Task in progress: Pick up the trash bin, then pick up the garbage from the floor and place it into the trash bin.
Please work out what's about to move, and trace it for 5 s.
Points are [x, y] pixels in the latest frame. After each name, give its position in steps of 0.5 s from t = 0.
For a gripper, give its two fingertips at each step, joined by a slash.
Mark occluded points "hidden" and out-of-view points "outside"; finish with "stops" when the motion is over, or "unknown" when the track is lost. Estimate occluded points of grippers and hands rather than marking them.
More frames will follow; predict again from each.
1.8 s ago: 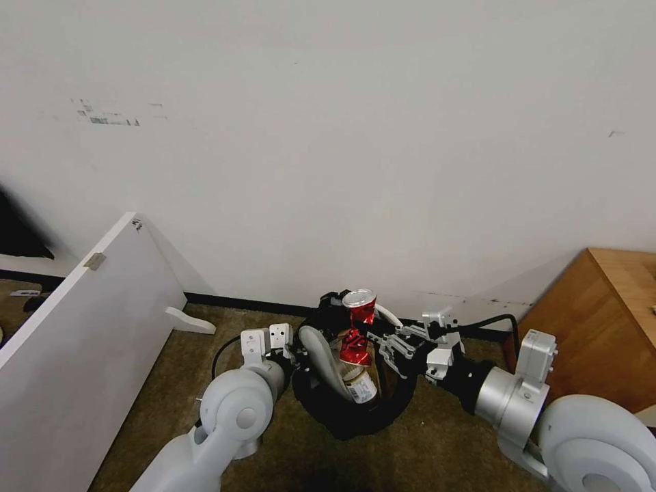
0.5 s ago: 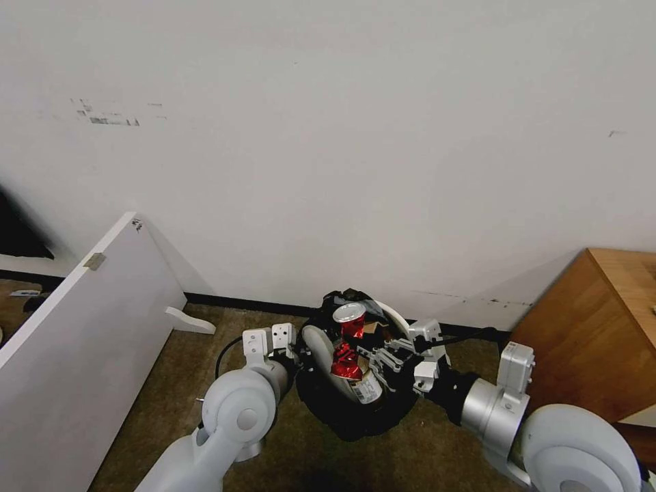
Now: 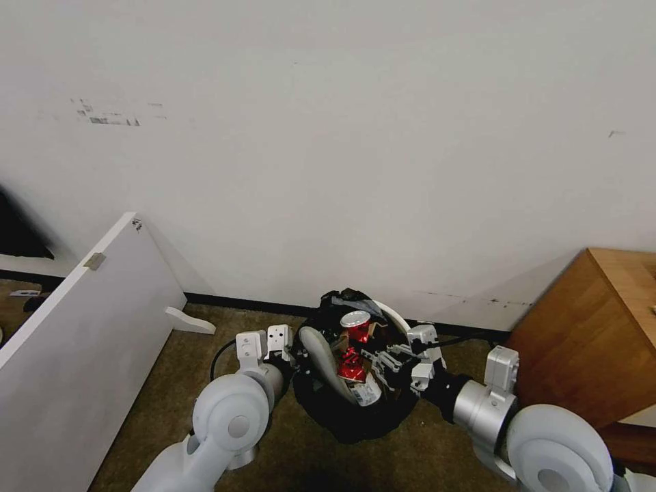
white trash bin with black liner: [355, 367] [354, 369] [356, 372] [360, 376] [364, 375] [368, 373] [371, 371] [370, 372] [371, 374] [369, 376] [363, 377]
crushed red soda can: [354, 347] [354, 353] [355, 358] [362, 361] [380, 363] [382, 361] [383, 359] [383, 360] [383, 363] [380, 365] [373, 365]
robot's left gripper: [306, 349]/[306, 349] [305, 350]/[306, 350] [306, 355]/[306, 355] [309, 358]/[309, 358] [312, 358]/[312, 358] [315, 357]/[315, 357] [319, 359]/[319, 359] [319, 359]/[319, 359] [319, 363]/[319, 363] [318, 364]/[319, 364] [309, 367]/[310, 367]
robot's right gripper: [361, 339]/[356, 341] [362, 346]/[356, 348] [359, 351]/[354, 352] [366, 346]/[350, 351] [378, 341]/[344, 353] [379, 338]/[344, 350] [380, 331]/[346, 342] [382, 326]/[348, 338] [384, 317]/[350, 329] [385, 307]/[350, 321] [393, 292]/[356, 310]

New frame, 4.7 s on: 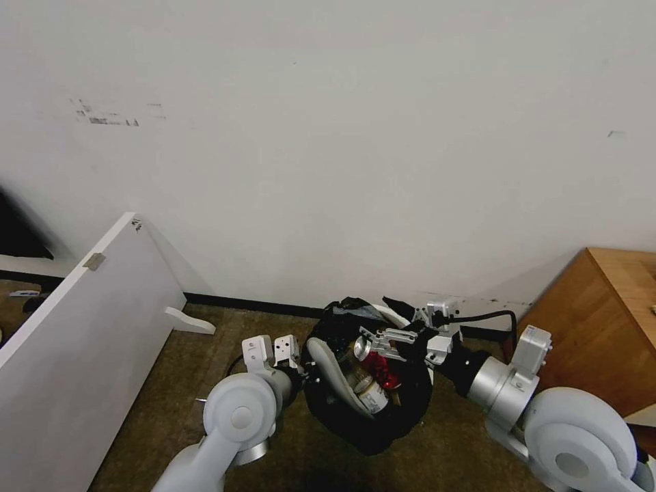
white trash bin with black liner: [368, 376] [360, 378] [353, 380] [350, 385] [347, 390] [345, 391] [342, 392] [340, 391] [338, 387] stops
crushed red soda can: [378, 365] [370, 366] [362, 367] [359, 372] [357, 376] [354, 378] [352, 379] [350, 378] [348, 376] stops
robot's left gripper: [317, 365]/[317, 365] [303, 368]/[303, 368] [300, 371]/[300, 371] [298, 374]/[299, 374] [294, 379]/[294, 379] [294, 377]/[295, 377] [289, 378]/[289, 378] [286, 378]/[287, 378] stops
robot's right gripper: [386, 302]/[351, 317] [398, 287]/[360, 308] [413, 275]/[372, 300] [444, 261]/[398, 297] [469, 264]/[417, 306] [477, 283]/[423, 335] [541, 291]/[468, 327] [614, 282]/[523, 306] [642, 281]/[546, 300] stops

